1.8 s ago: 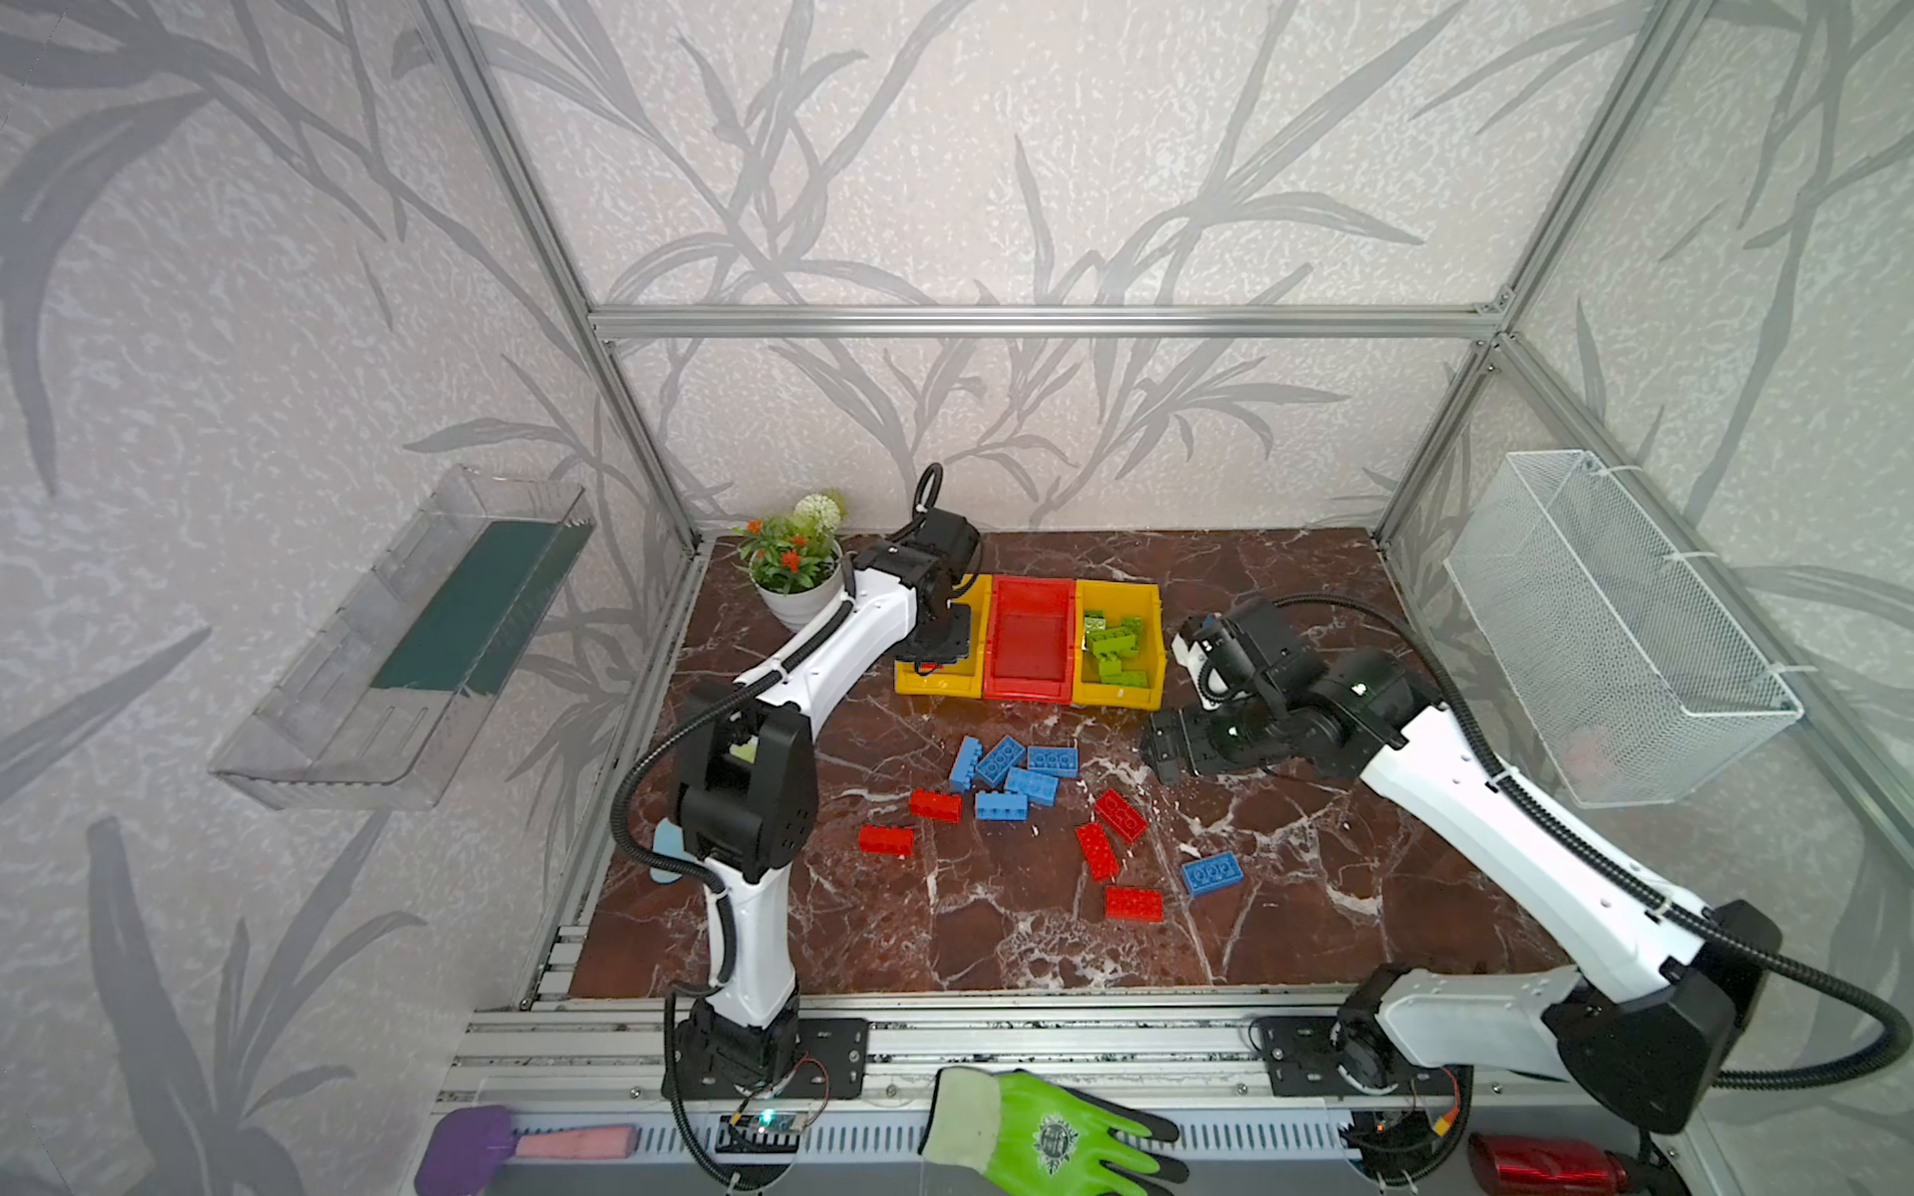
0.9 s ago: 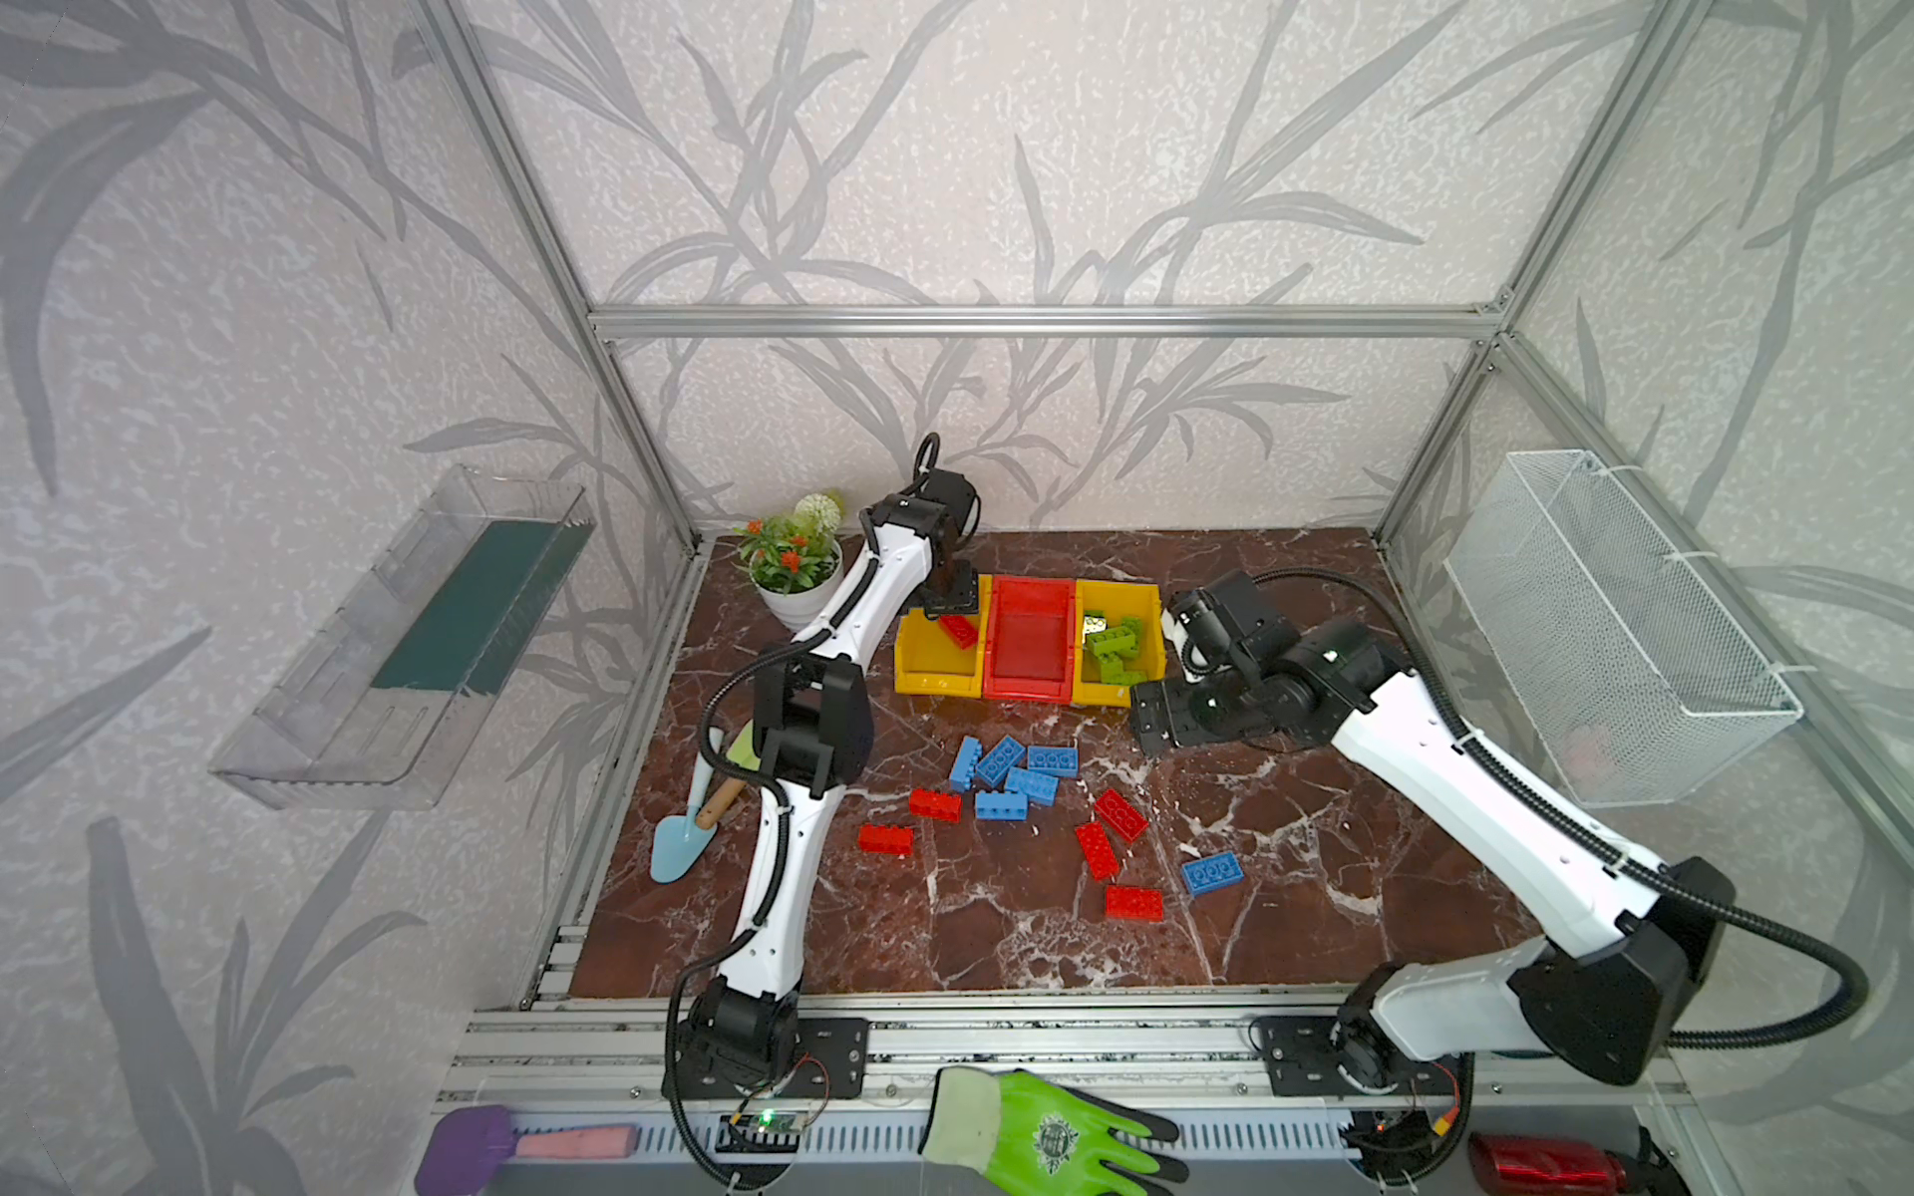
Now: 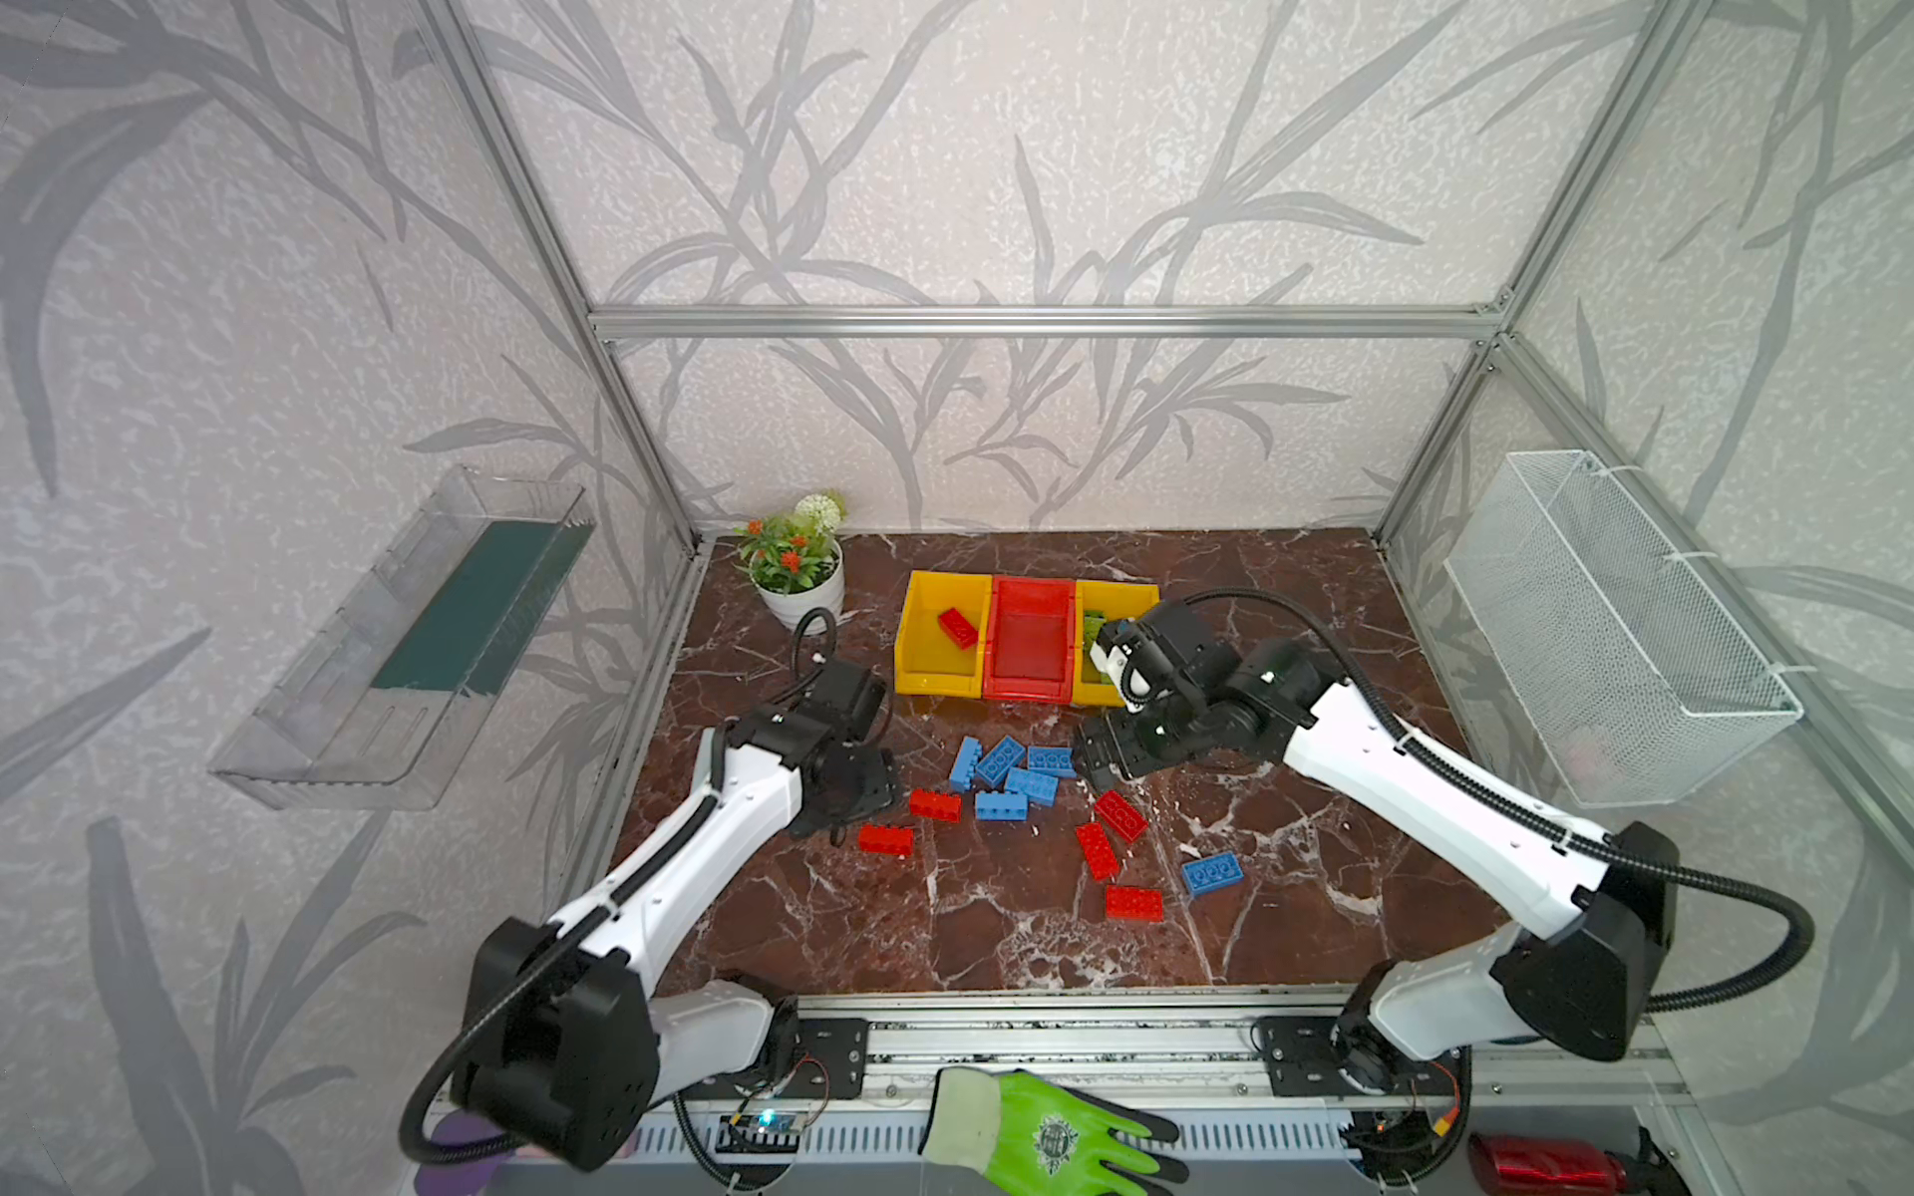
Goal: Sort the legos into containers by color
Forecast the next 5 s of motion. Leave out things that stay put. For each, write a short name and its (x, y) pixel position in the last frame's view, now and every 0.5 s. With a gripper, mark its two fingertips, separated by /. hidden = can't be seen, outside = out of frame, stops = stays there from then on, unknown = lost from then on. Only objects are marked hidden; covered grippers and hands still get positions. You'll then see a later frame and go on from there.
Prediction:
red lego brick: (888, 840) (888, 840) (891, 843) (891, 843) (888, 852) hidden hidden (939, 635) stops
robot's left gripper: (825, 817)/(888, 797) (842, 849)/(908, 827) (847, 848)/(914, 826) (863, 859)/(907, 817) (866, 864)/(889, 839) (881, 802)/(894, 790) (929, 652)/(944, 646) (914, 621)/(946, 611) (905, 631)/(952, 611) (882, 791)/(926, 751) (892, 829)/(926, 780)
robot's right gripper: (1074, 765)/(1146, 739) (1070, 808)/(1143, 777) (1078, 810)/(1153, 781) (1080, 808)/(1155, 777) (1100, 802)/(1175, 772) (1128, 792)/(1204, 767) (1134, 756)/(1212, 739) (1135, 722)/(1214, 710) (1123, 712)/(1202, 700) (1143, 771)/(1219, 756) (1157, 797)/(1232, 778)

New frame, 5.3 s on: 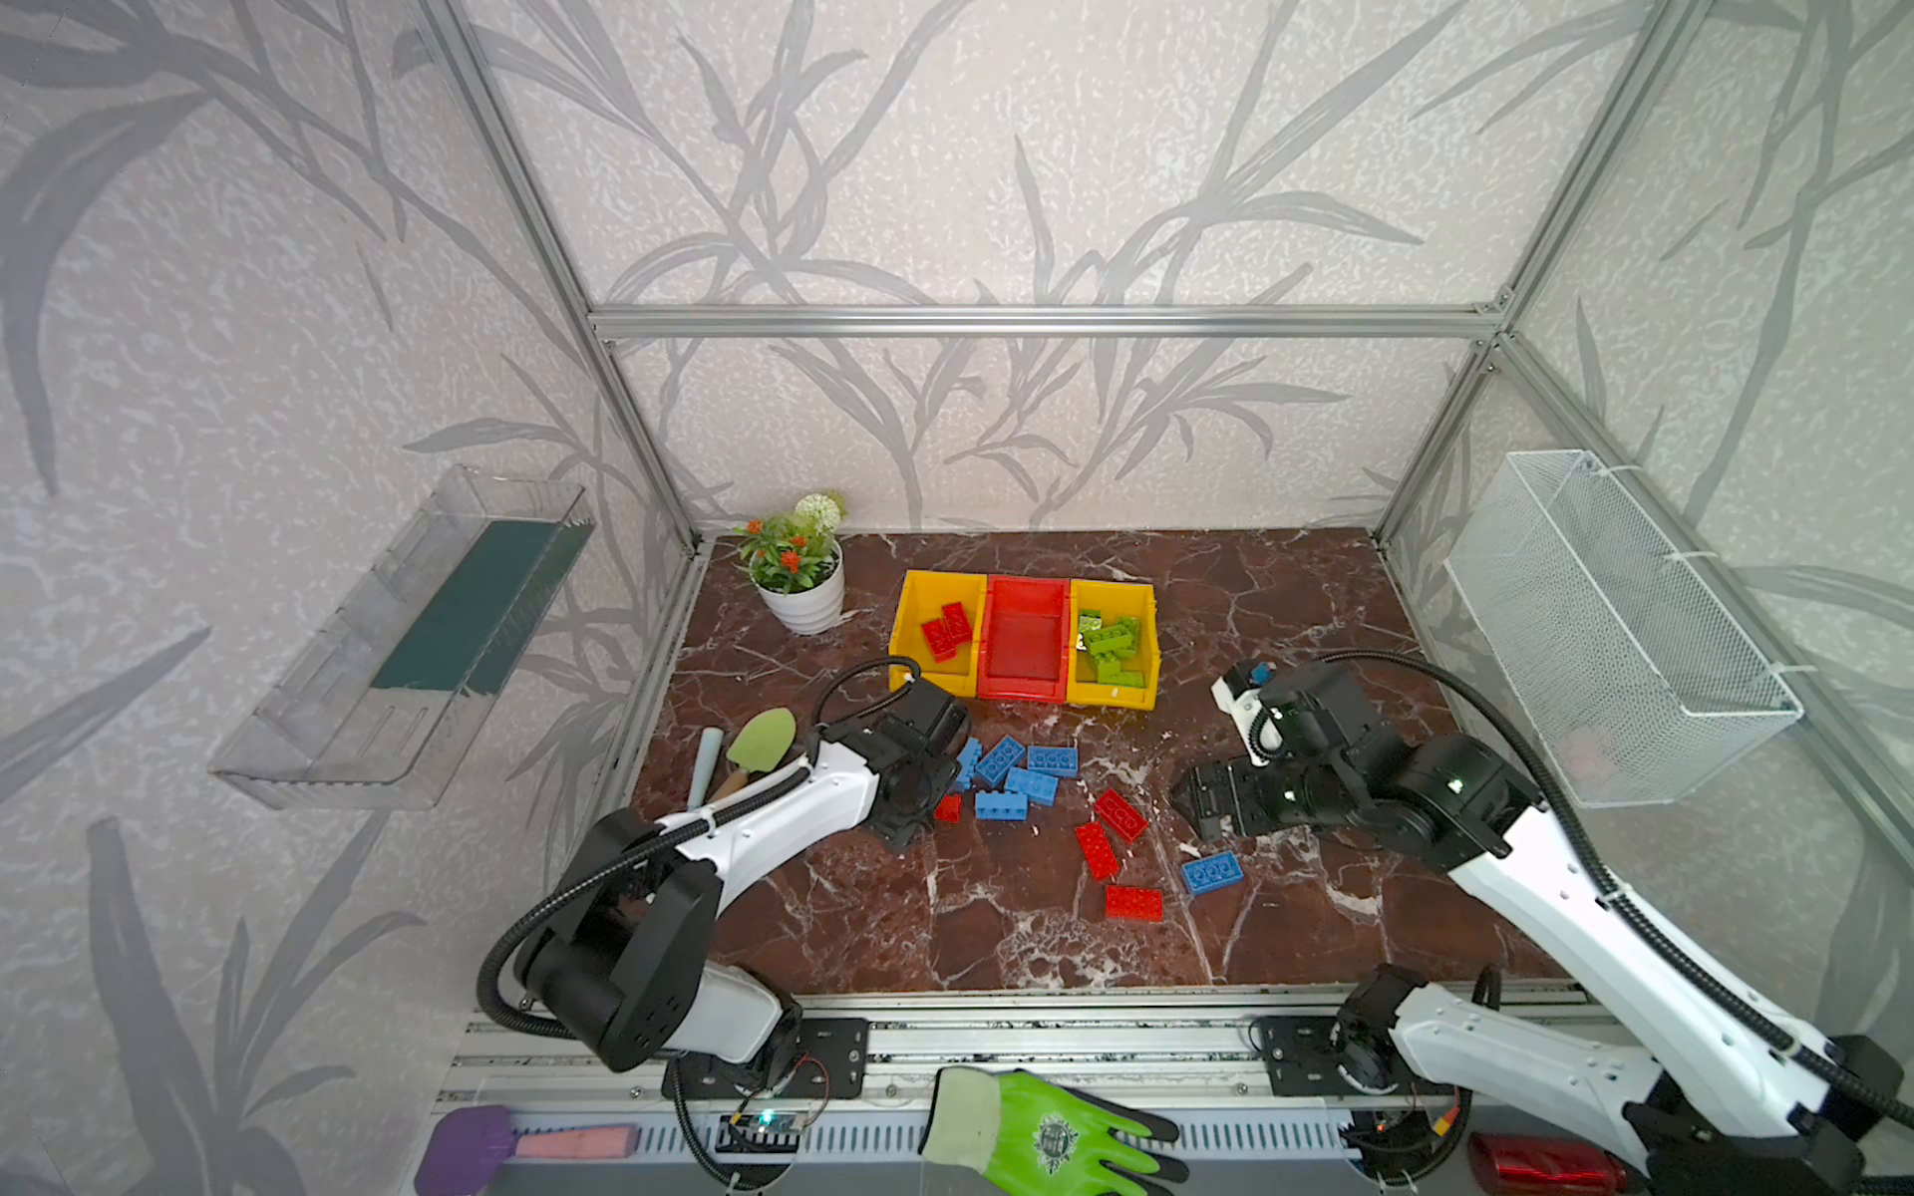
red lego brick: (936, 804) (936, 804) (936, 804) (936, 804) (935, 810) (933, 778) (936, 658) (941, 619) stops
robot's left gripper: (904, 827)/(937, 778) (930, 809)/(951, 776) (911, 824)/(939, 783) (900, 827)/(929, 787) (911, 826)/(938, 792) (917, 808)/(928, 796) (932, 637)/(945, 629) (924, 609)/(951, 600) (928, 617)/(970, 600) (1002, 680)/(1067, 671) (1076, 758)/(1145, 788)
robot's right gripper: (1171, 800)/(1248, 783) (1181, 802)/(1259, 786) (1174, 799)/(1252, 782) (1168, 794)/(1246, 778) (1168, 795)/(1247, 779) (1166, 795)/(1245, 780) (1153, 749)/(1232, 737) (1151, 705)/(1231, 696) (1150, 700)/(1229, 691) (1212, 786)/(1295, 779) (1264, 856)/(1350, 858)

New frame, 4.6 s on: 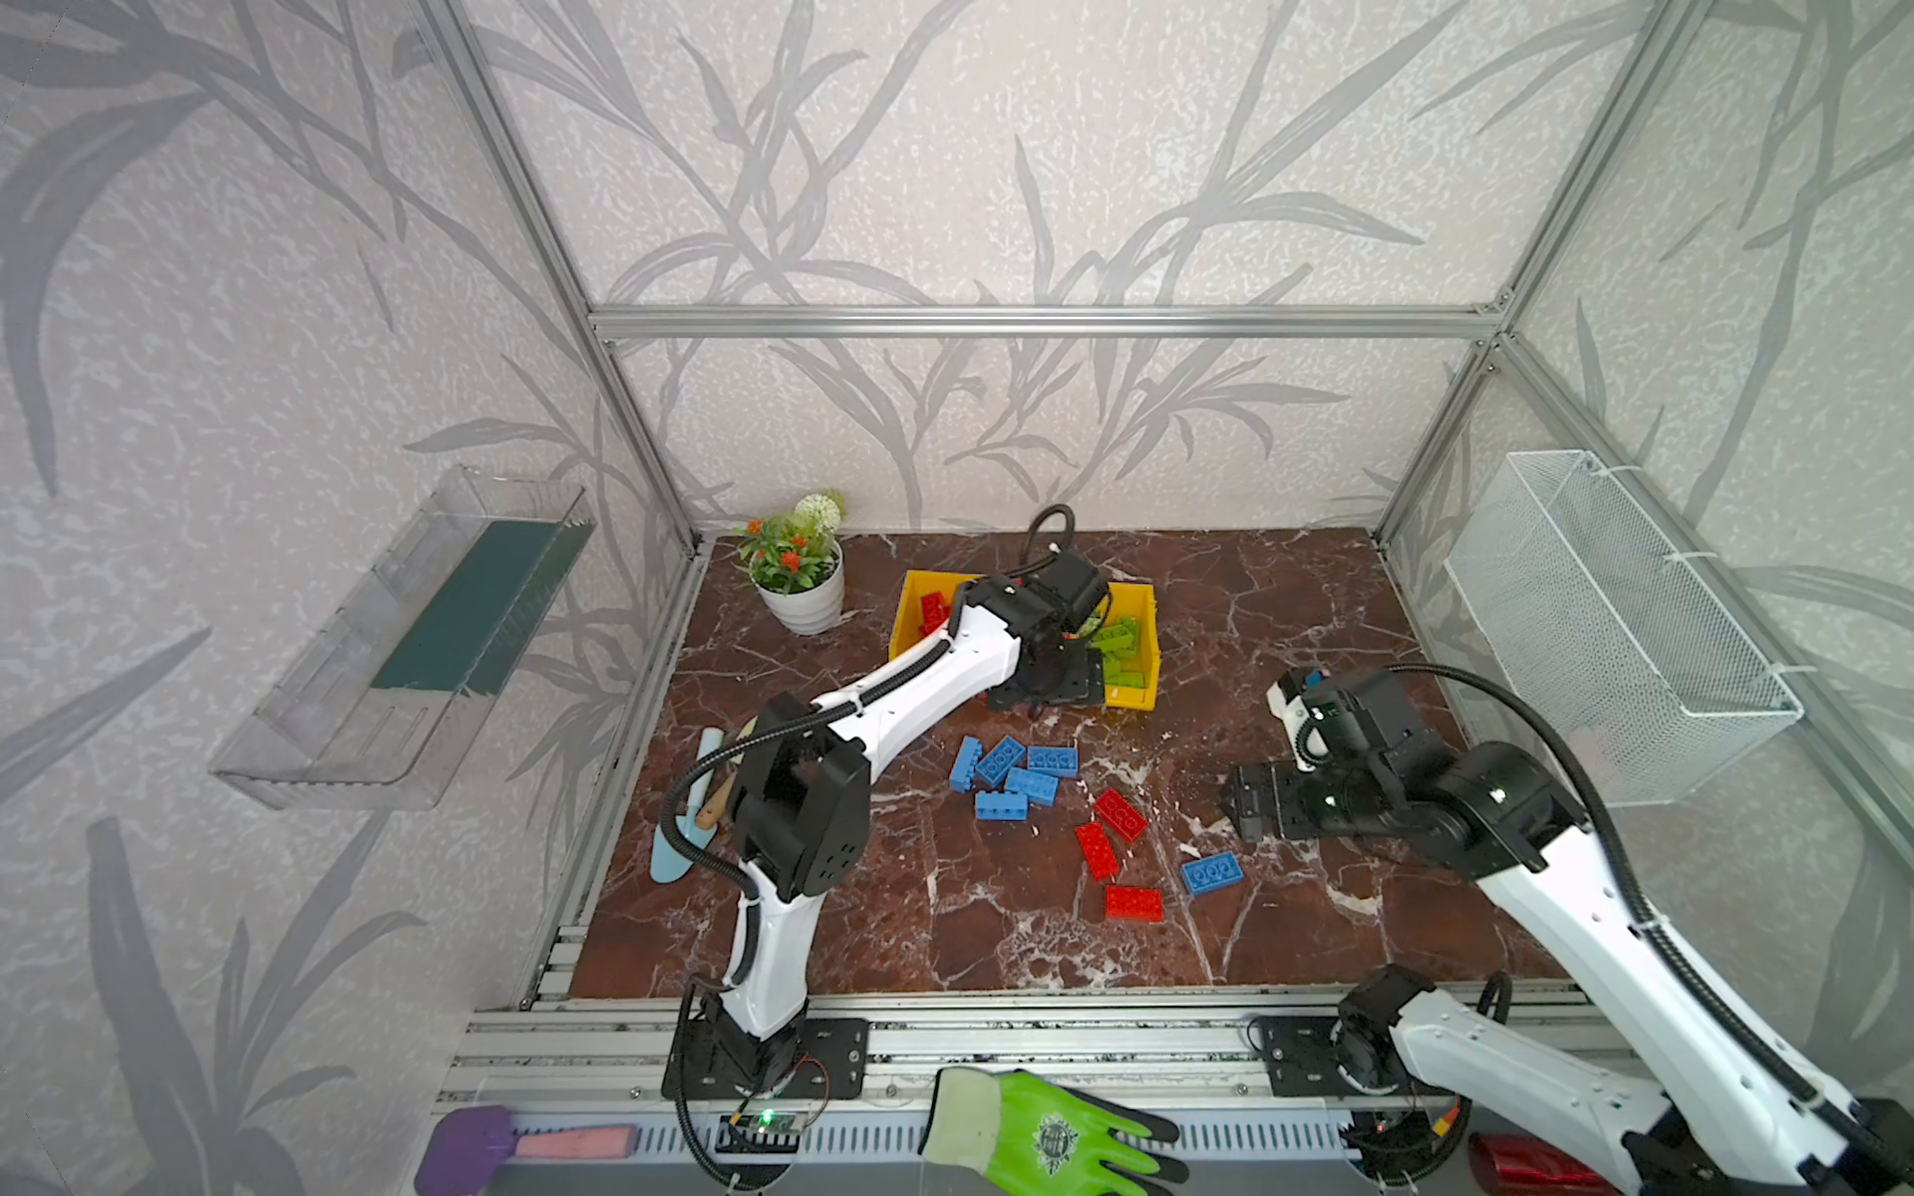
red lego brick: (1119, 813) (1119, 813) hidden hidden hidden hidden hidden hidden (945, 628) (945, 657) hidden
robot's left gripper: (1015, 697)/(1085, 692) (1085, 763)/(1152, 796) (1092, 797)/(1151, 843) (1092, 808)/(1147, 853) (1096, 810)/(1142, 850) (1107, 808)/(1138, 835) (1054, 752)/(1091, 776) (952, 611)/(995, 618) (919, 606)/(959, 608) (915, 606)/(972, 604) (960, 685)/(1024, 678)
robot's right gripper: (1222, 799)/(1305, 794) (1268, 860)/(1354, 862) (1285, 871)/(1374, 879) (1285, 871)/(1375, 879) (1282, 865)/(1372, 873) (1279, 859)/(1369, 867) (1260, 838)/(1349, 843) (1193, 764)/(1277, 765) (1163, 719)/(1244, 720) (1162, 715)/(1243, 719) (1213, 778)/(1296, 784)

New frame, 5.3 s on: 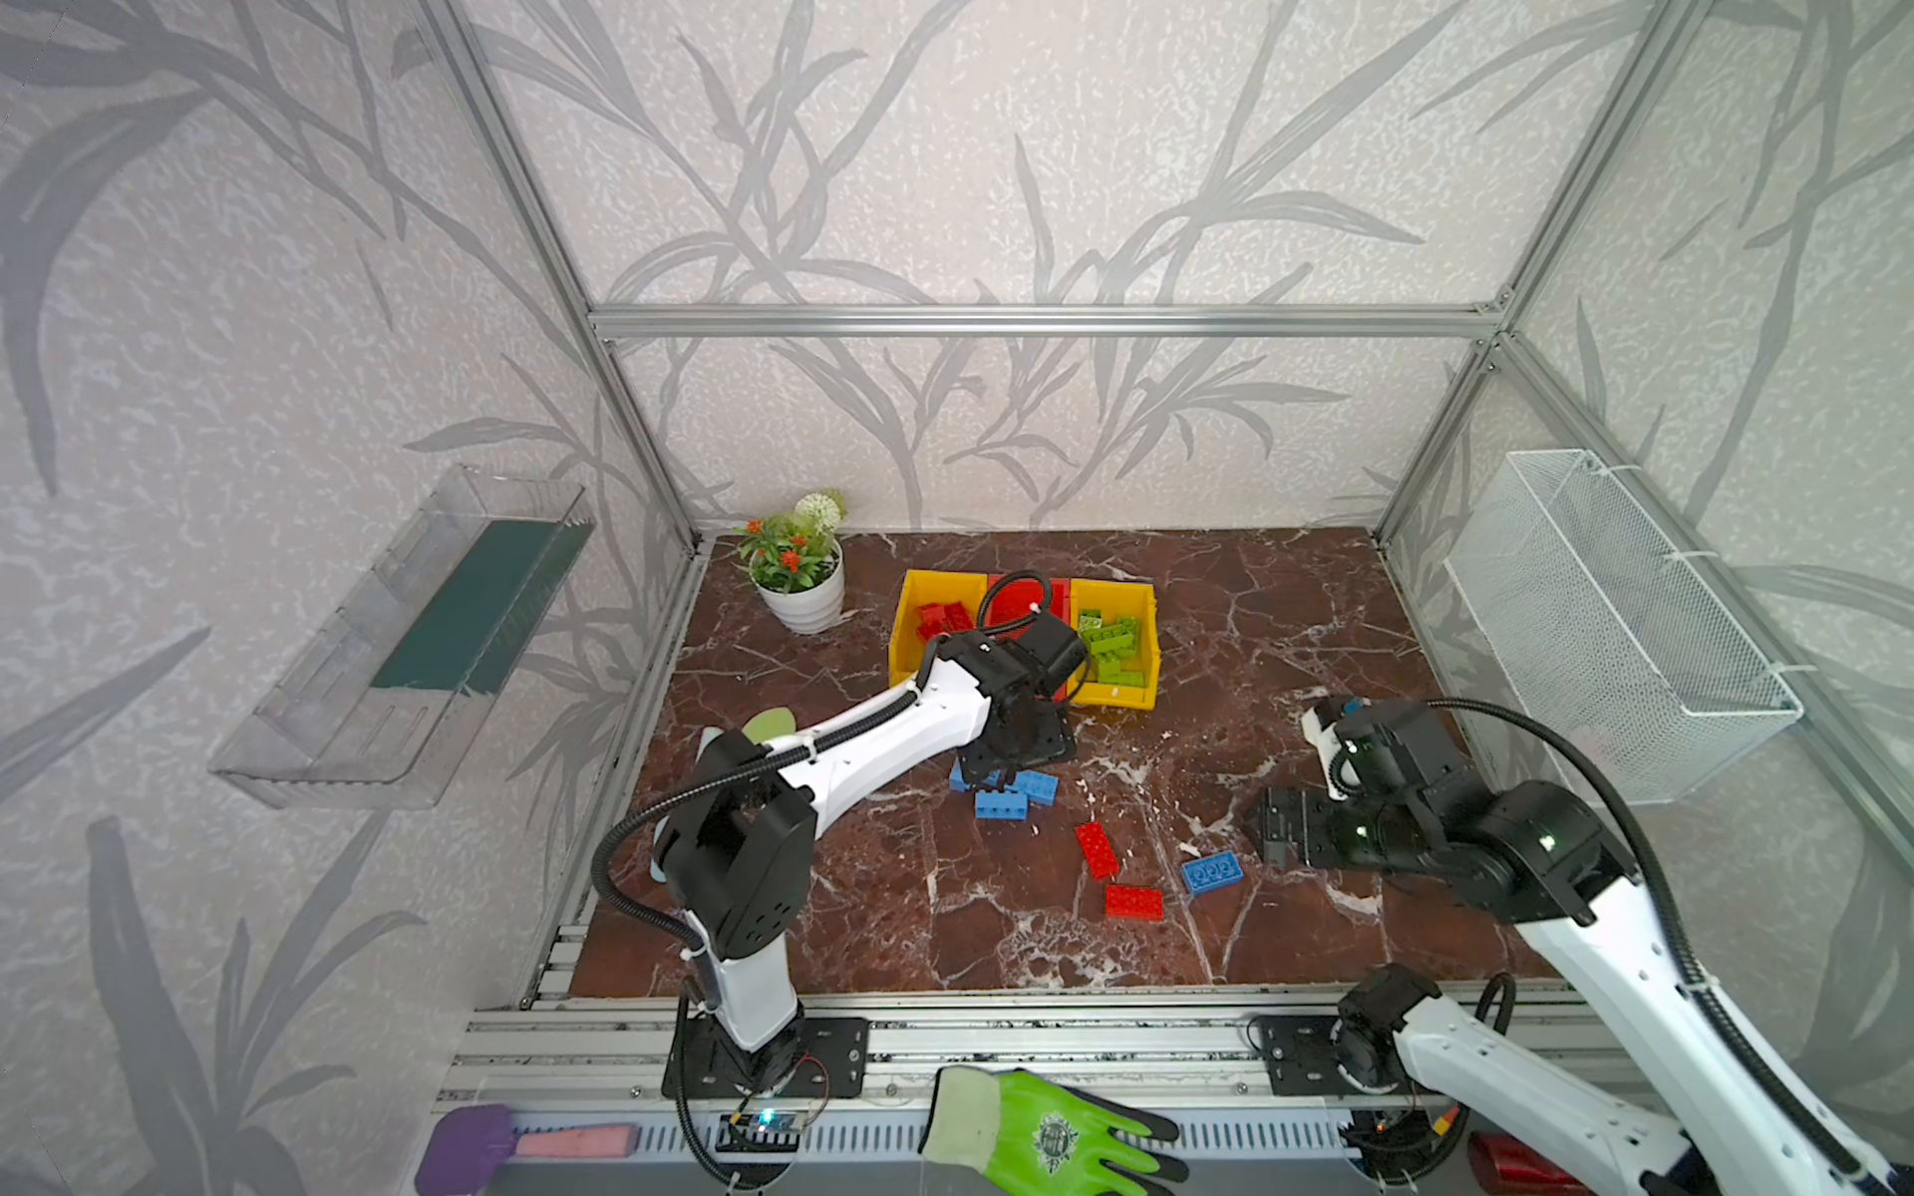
red lego brick: (1097, 849) (1097, 850) (1097, 851) (1097, 852) (1083, 858) (1026, 745) (946, 627) (958, 627) (960, 634) hidden (960, 634)
robot's left gripper: (992, 770)/(1058, 755) (1045, 834)/(1107, 820) (1072, 844)/(1126, 834) (1080, 868)/(1117, 863) (1069, 866)/(1091, 866) (1016, 748)/(1038, 746) (942, 609)/(962, 606) (929, 612)/(967, 615) (935, 609)/(985, 610) (1025, 724)/(1073, 751) (1091, 815)/(1131, 860)
robot's right gripper: (1244, 823)/(1329, 828) (1276, 878)/(1362, 880) (1289, 895)/(1376, 898) (1289, 900)/(1376, 903) (1294, 906)/(1380, 909) (1251, 851)/(1335, 854) (1178, 738)/(1258, 742) (1166, 711)/(1248, 716) (1177, 726)/(1259, 733) (1242, 801)/(1328, 811) (1284, 857)/(1370, 873)

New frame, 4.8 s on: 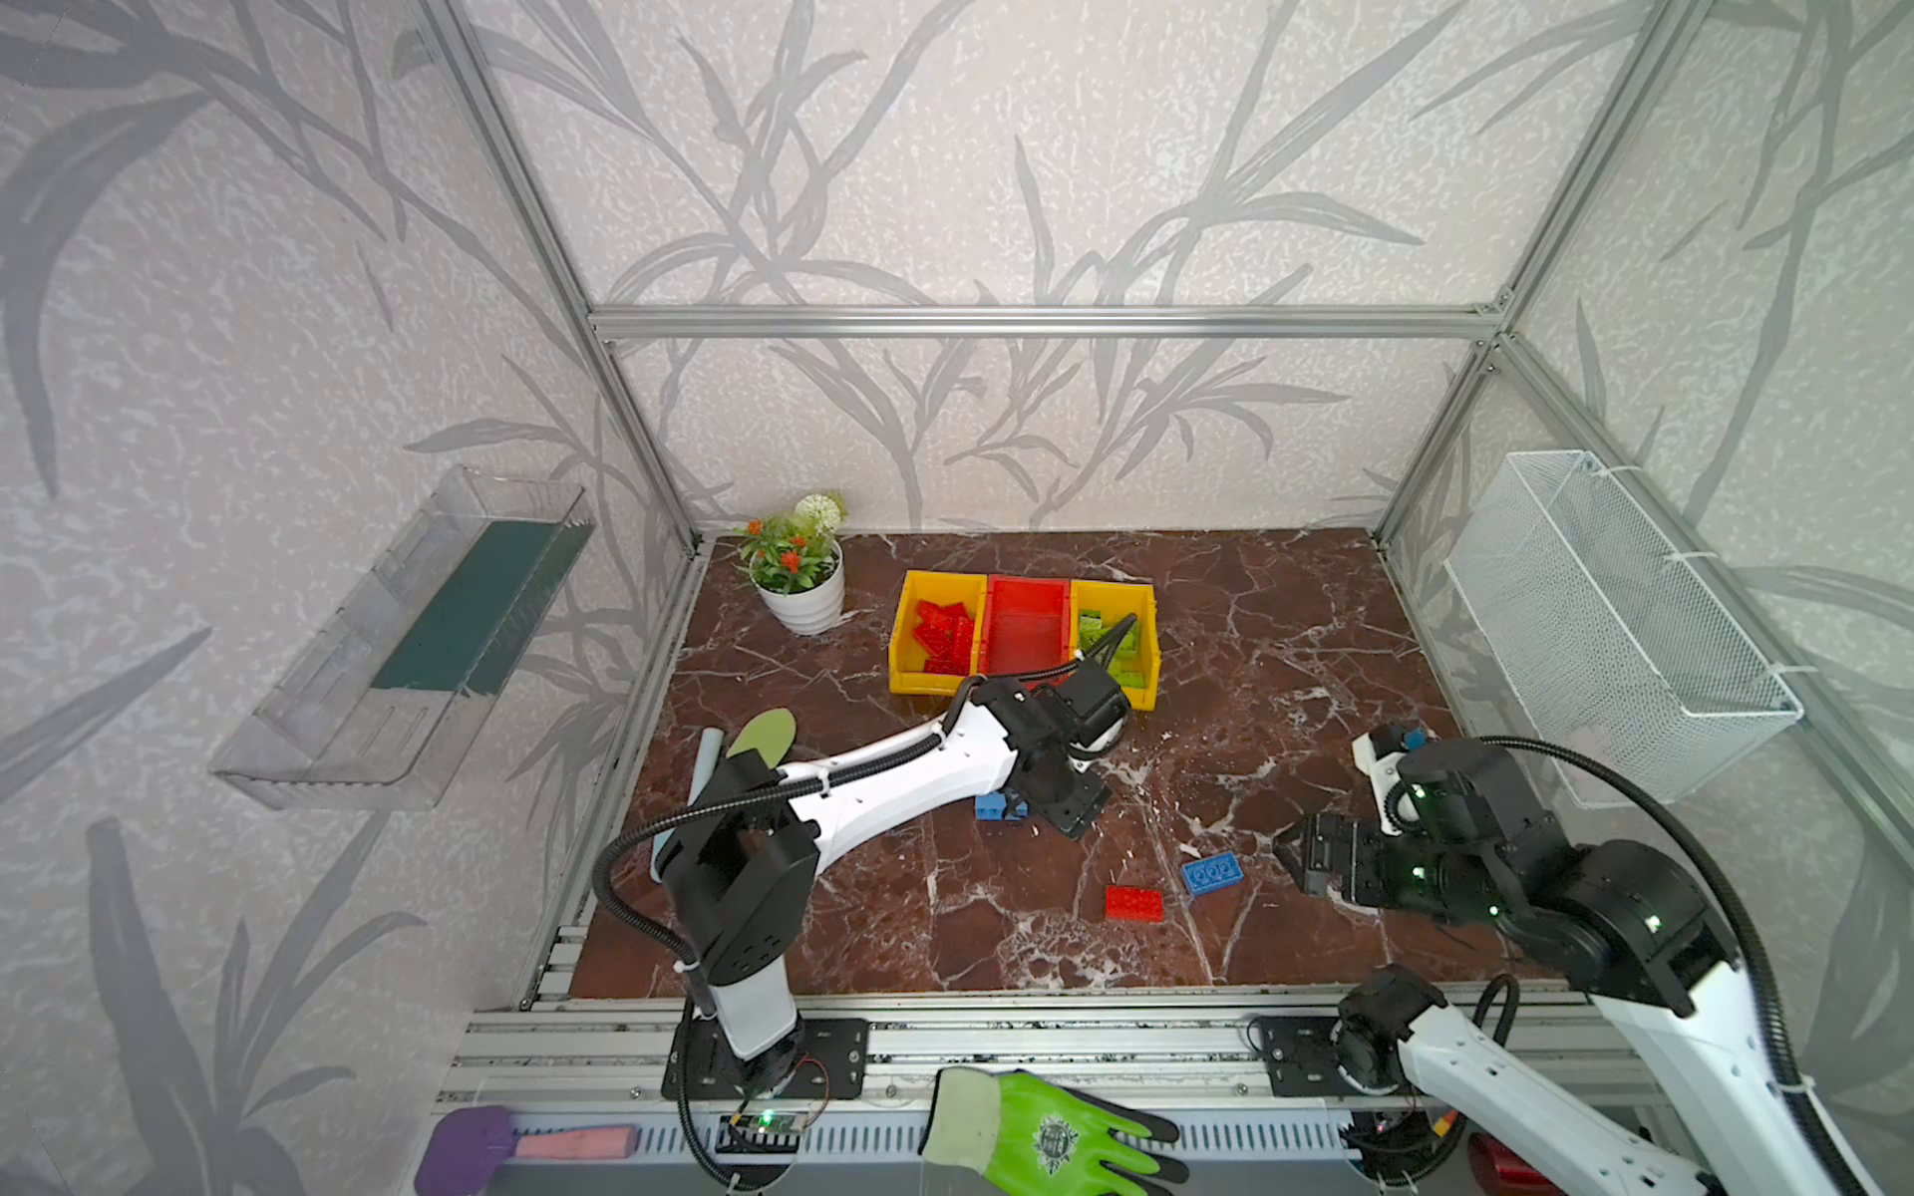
red lego brick: (1133, 900) hidden hidden hidden hidden hidden hidden hidden (930, 622) (920, 627) hidden
robot's left gripper: (1045, 786)/(1089, 822) (1112, 856)/(1145, 908) (1119, 882)/(1148, 935) (1125, 902)/(1135, 922) (1090, 852)/(1103, 870) (1015, 693)/(1033, 701) (941, 601)/(960, 603) (926, 590)/(944, 590) (927, 613)/(945, 612) (904, 601)/(958, 597) (879, 619)/(940, 611)
robot's right gripper: (1275, 844)/(1362, 857) (1286, 867)/(1371, 886) (1295, 879)/(1382, 900) (1294, 875)/(1383, 896) (1270, 843)/(1359, 863) (1220, 761)/(1303, 780) (1175, 698)/(1250, 719) (1163, 669)/(1236, 692) (1166, 667)/(1239, 689) (1186, 692)/(1263, 713) (1191, 802)/(1269, 820)

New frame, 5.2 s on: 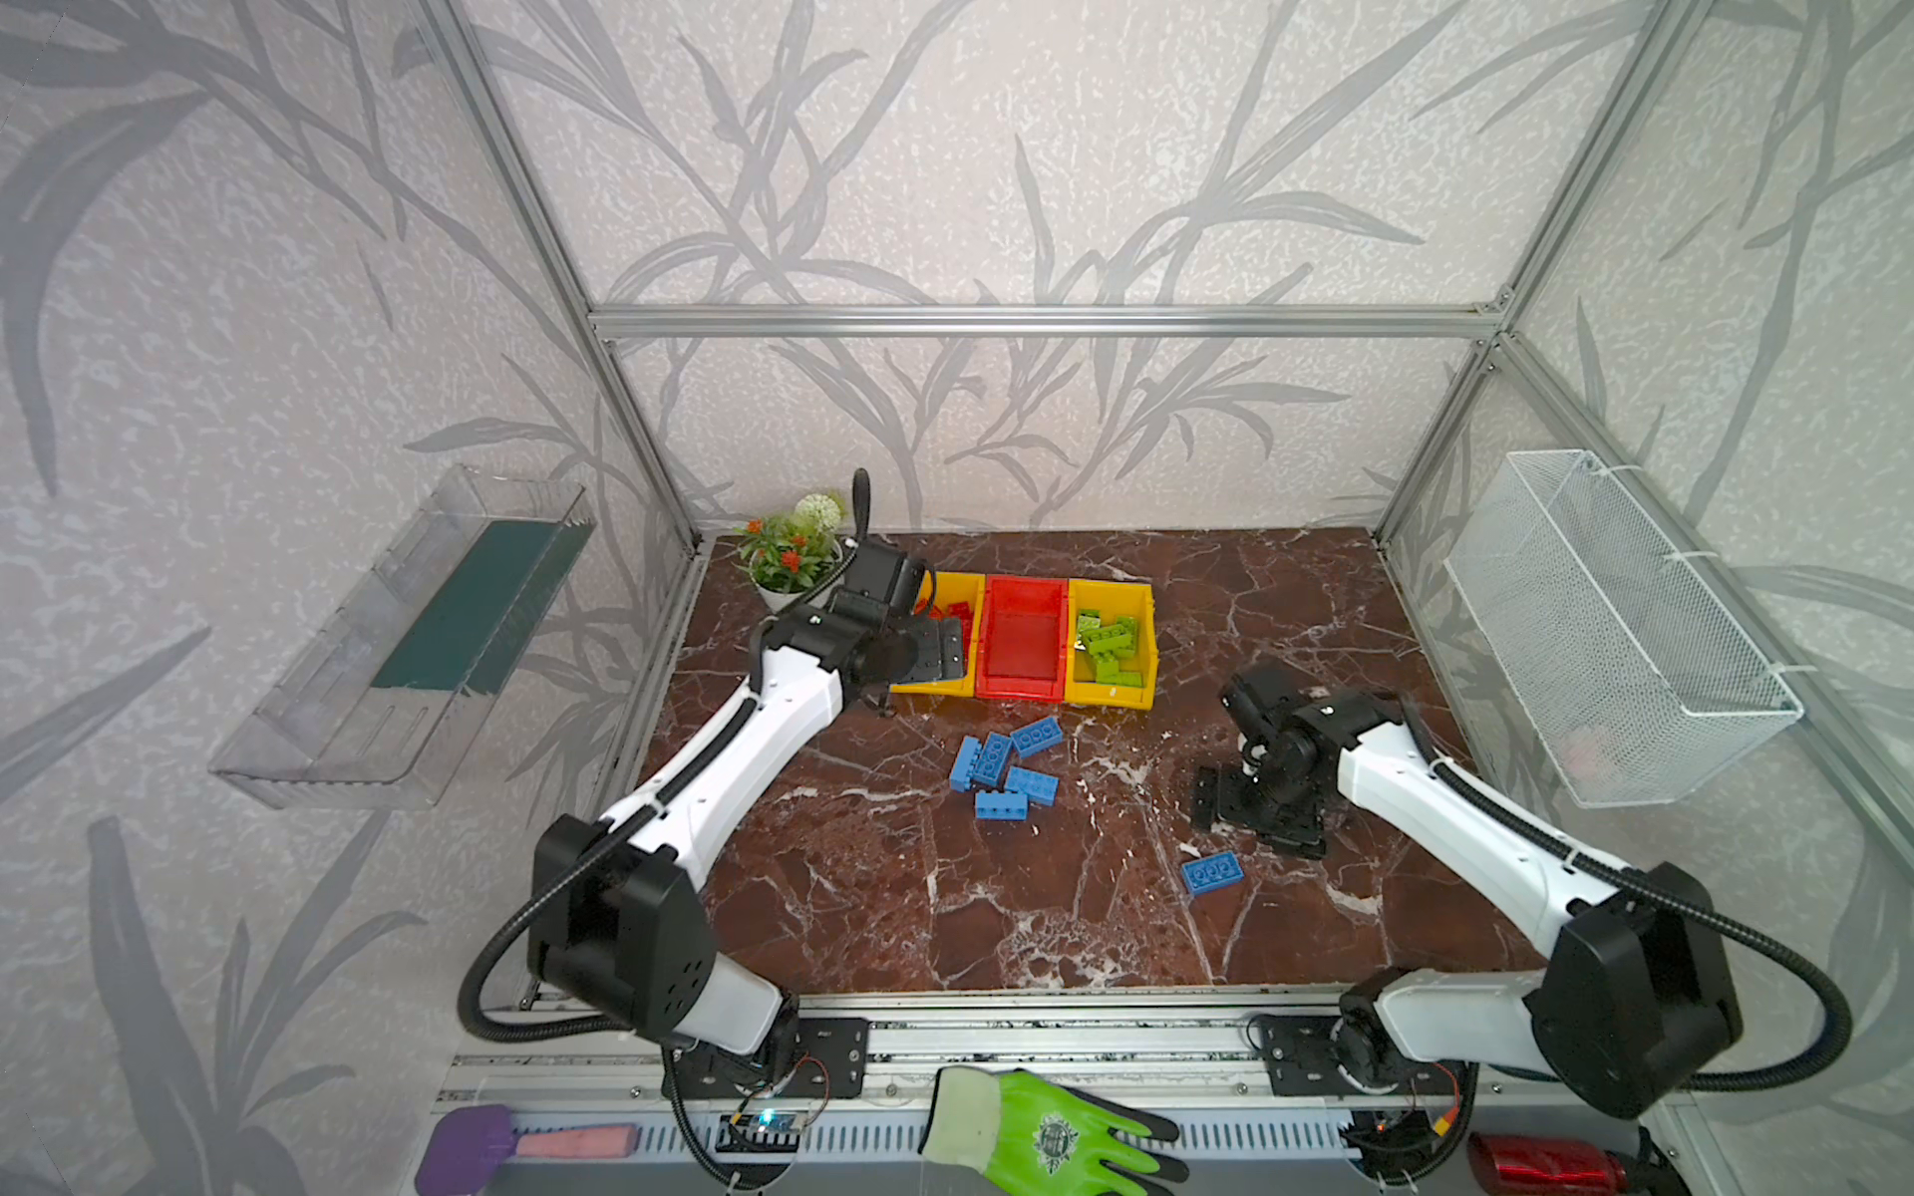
blue lego brick: (1211, 873) (1211, 873) (1203, 870) (1180, 856) (1170, 847) (1138, 791) (1075, 698) (1018, 633) stops
robot's left gripper: (881, 657)/(955, 651) (885, 698)/(962, 691) (879, 694)/(957, 690) (875, 688)/(953, 685) (880, 691)/(958, 687) (903, 646)/(979, 643) (867, 633)/(940, 623) (855, 639)/(928, 630) (871, 685)/(939, 676) (907, 751)/(974, 748) (911, 755)/(972, 754)
robot's right gripper: (1192, 828)/(1271, 850) (1181, 868)/(1251, 903) (1170, 852)/(1223, 884) (1163, 842)/(1188, 851) (1155, 836)/(1180, 842) (1124, 777)/(1147, 782) (1056, 678)/(1077, 684) (997, 607)/(1023, 614) (994, 582)/(1050, 598) (1065, 644)/(1139, 629) (1158, 731)/(1212, 723)

